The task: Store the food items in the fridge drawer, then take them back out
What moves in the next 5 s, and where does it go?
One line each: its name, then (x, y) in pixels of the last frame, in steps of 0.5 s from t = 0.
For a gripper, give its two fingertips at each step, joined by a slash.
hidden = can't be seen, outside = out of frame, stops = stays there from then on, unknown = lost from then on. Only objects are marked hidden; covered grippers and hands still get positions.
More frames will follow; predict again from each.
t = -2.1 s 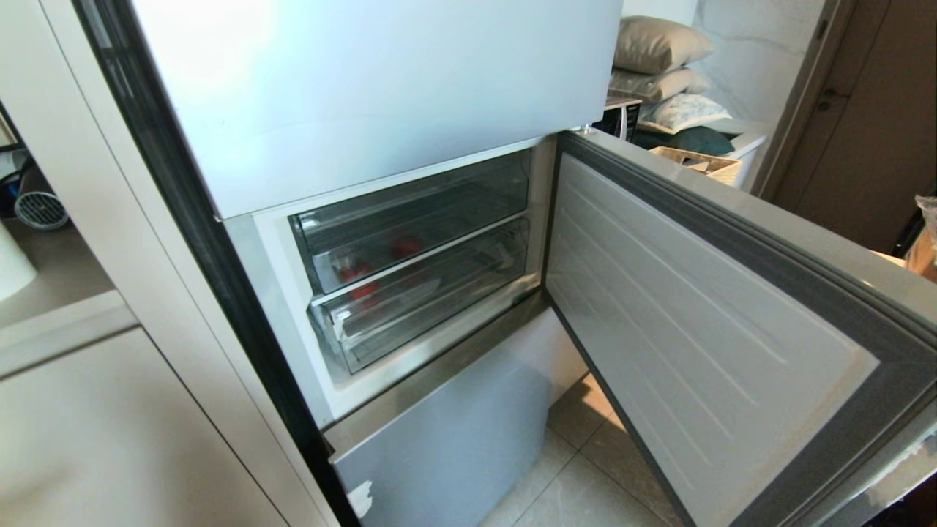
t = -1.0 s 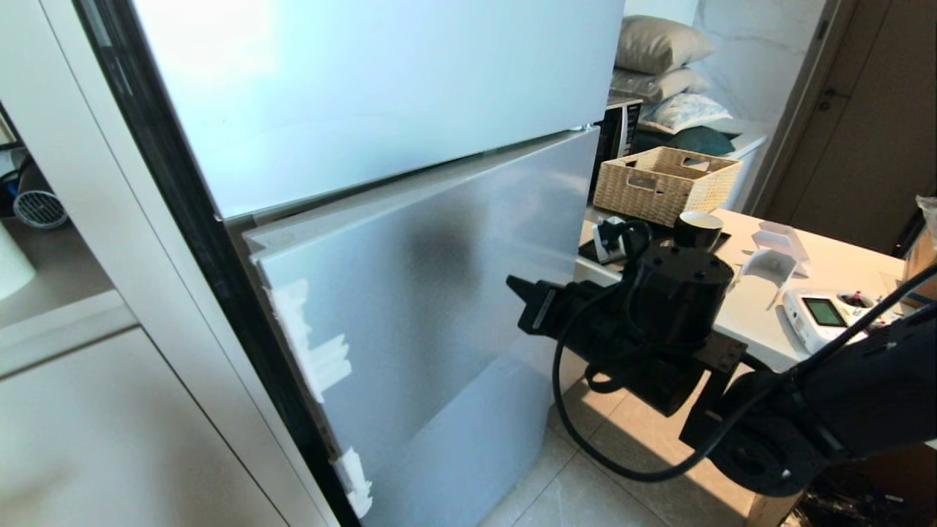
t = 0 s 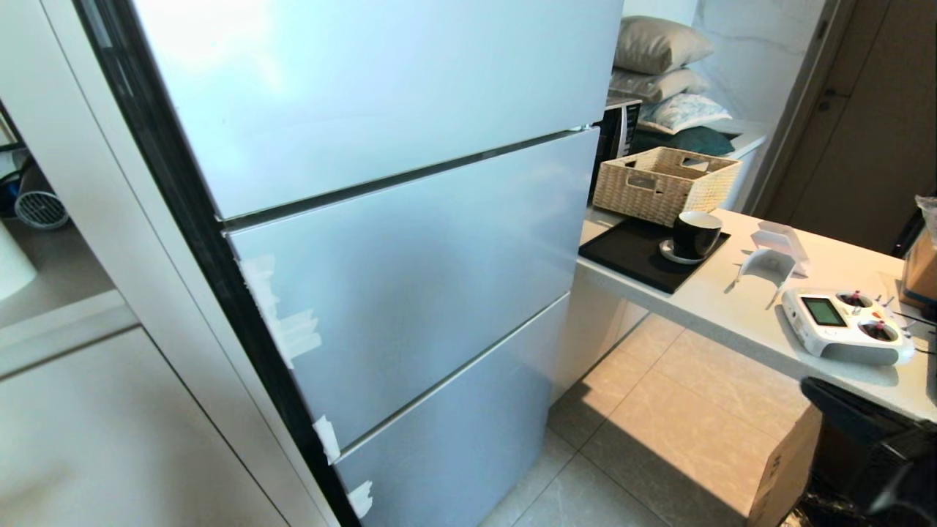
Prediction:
left gripper: outside outside outside outside outside outside outside outside outside (190, 375)/(195, 382) (216, 330)/(220, 337)

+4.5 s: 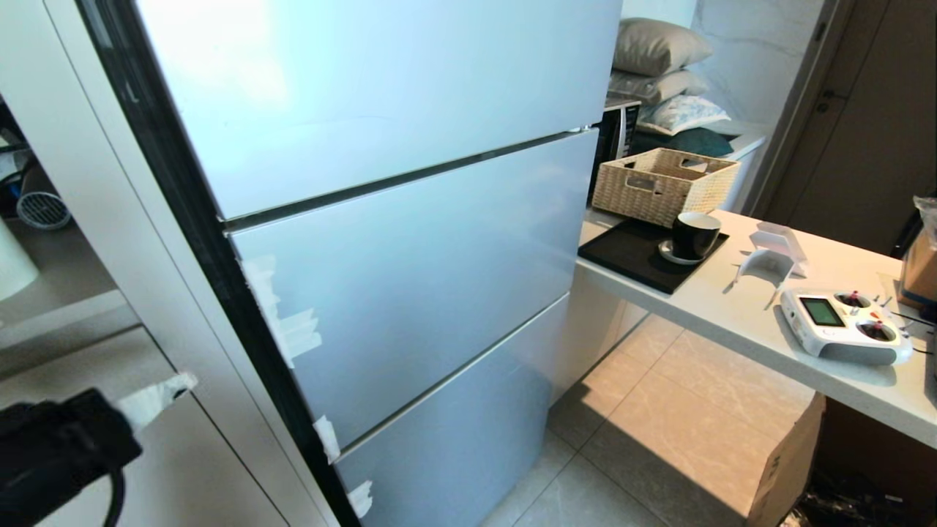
left gripper: (190, 375)/(195, 382) (218, 327)/(222, 334) (243, 287)/(247, 294) (252, 297)/(256, 305) (258, 312)/(263, 319) (265, 324)/(269, 332) (272, 335)/(277, 343) (282, 353)/(286, 360) (246, 348)/(250, 356) (258, 320)/(262, 327) (265, 324)/(269, 331)

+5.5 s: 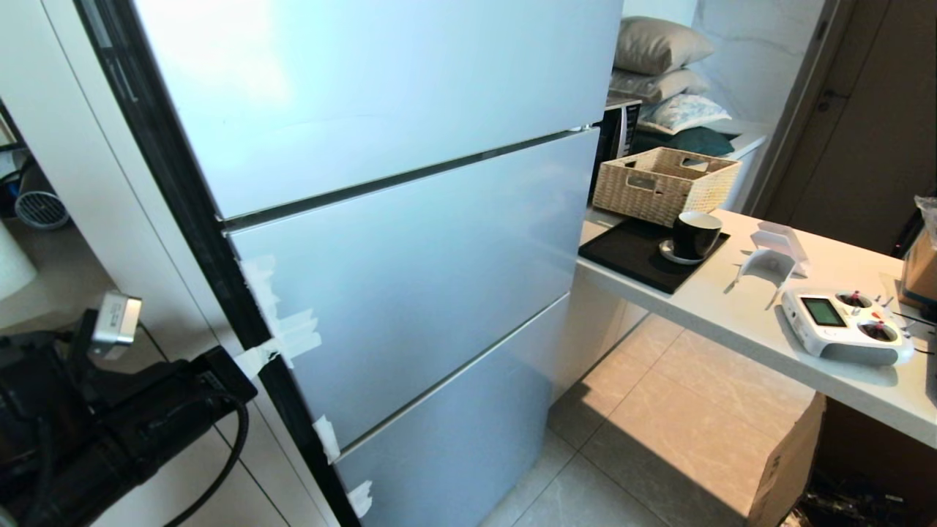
silver middle fridge door: (433, 278) (433, 278) (433, 278) (434, 280) (438, 290) (446, 303) (458, 319) (555, 344) (687, 349) (741, 312) (742, 278)
left gripper: (275, 340)/(280, 347) (246, 332)/(250, 340) (247, 323)/(251, 330) (270, 330)/(274, 338) (286, 348)/(291, 357) (310, 369)/(315, 379) (316, 412)/(322, 425) (286, 384)/(293, 396) (197, 362)/(207, 373) (111, 403)/(123, 416) outside

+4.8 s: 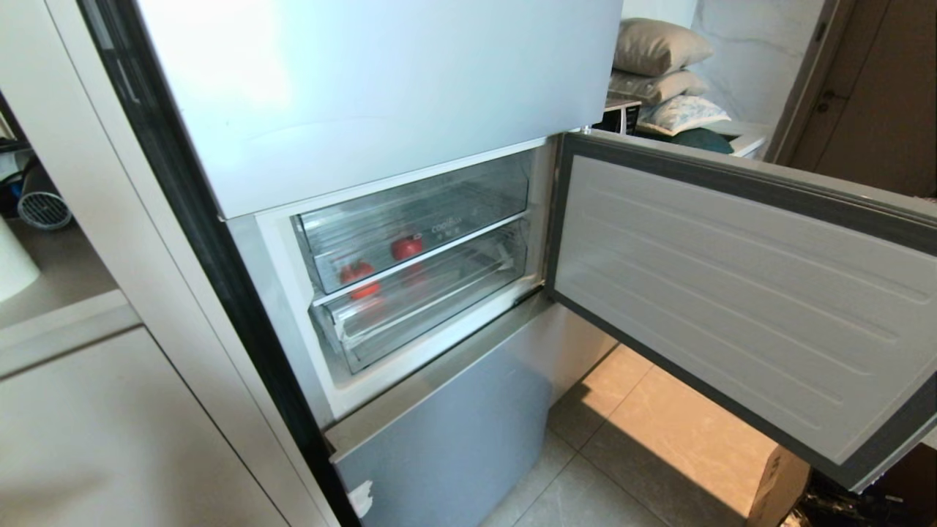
silver middle fridge door: (744, 287) (741, 274) (743, 278) (744, 279) (784, 295) (869, 317) (926, 383) hidden hidden hidden hidden
clear plastic fridge drawer: (422, 287) (422, 287) (422, 287) (424, 287) (475, 285) (592, 291) (738, 317) (795, 334) (810, 338) stops
orange fruit with green stem: (359, 280) (359, 280) (359, 280) (361, 280) (410, 274) (515, 271) (636, 283) (687, 293) (700, 296) stops
red round fruit: (407, 250) (407, 250) (407, 250) (409, 249) (458, 248) (565, 252) (696, 271) (750, 282) (764, 285) stops
right gripper: outside outside outside outside outside outside outside outside outside (735, 365)/(772, 362) (714, 360)/(761, 357)

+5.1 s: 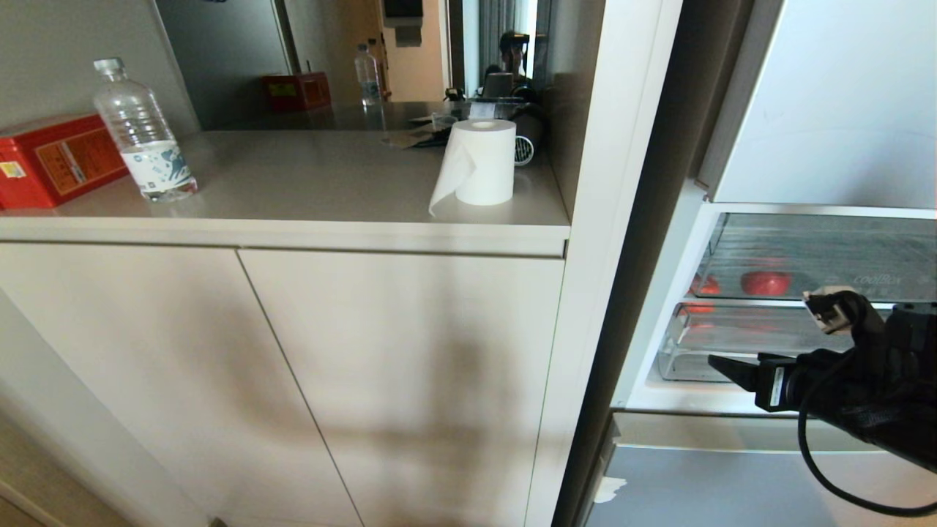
clear plastic fridge drawer: (810, 338) (810, 338) (810, 338) (810, 338) (810, 338) (810, 339) (821, 352) (831, 366) (834, 370) (834, 370) (844, 382)
orange fruit with green stem: (700, 296) (700, 296) (700, 296) (700, 296) (700, 296) (701, 297) (711, 311) (721, 325) (725, 329) (725, 329) (733, 343)
red round fruit: (764, 285) (764, 285) (764, 285) (764, 285) (764, 285) (765, 286) (781, 300) (797, 314) (802, 319) (802, 319) (814, 329)
right gripper: (709, 359)/(758, 356) (681, 347)/(739, 344) (668, 341)/(728, 338) (670, 340)/(715, 337) (672, 338)/(702, 336) (677, 339)/(694, 337) (724, 375)/(759, 368) (772, 411)/(823, 400) (784, 394)/(805, 388) (741, 352)/(747, 349) (754, 374)/(760, 371)

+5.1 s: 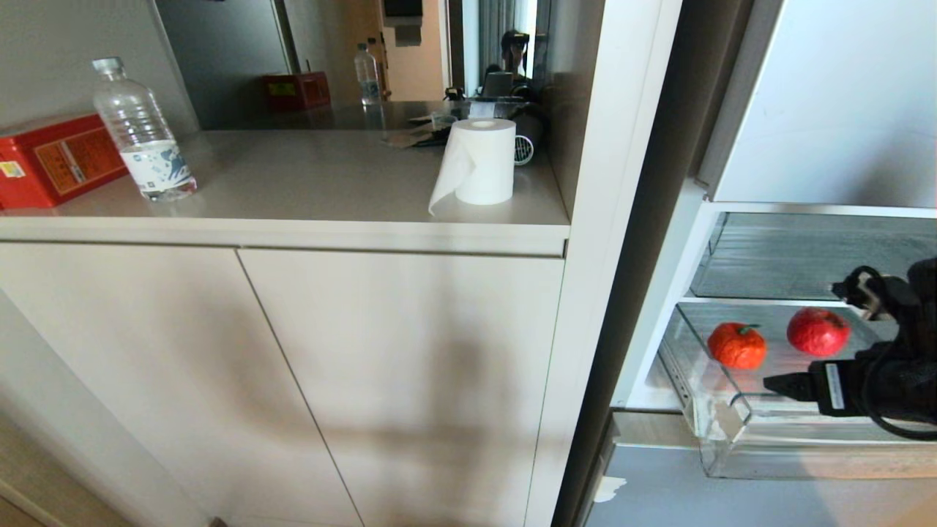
clear plastic fridge drawer: (848, 386) (861, 404) (872, 418) (884, 435) stops
orange fruit with green stem: (736, 347) (749, 363) (760, 379) (773, 398) (773, 398) (773, 398) (773, 398) (811, 385) (859, 372) hidden hidden
red round fruit: (818, 332) (835, 348) (847, 361) (862, 378) hidden hidden hidden hidden hidden (864, 381) (864, 381)
right gripper: (763, 384)/(769, 381) (790, 405)/(795, 401) (794, 428)/(800, 424) (796, 438)/(802, 434) (766, 408)/(778, 403) (752, 402)/(773, 392) (739, 395)/(768, 382) (769, 381)/(804, 366) (813, 367)/(851, 353) outside outside

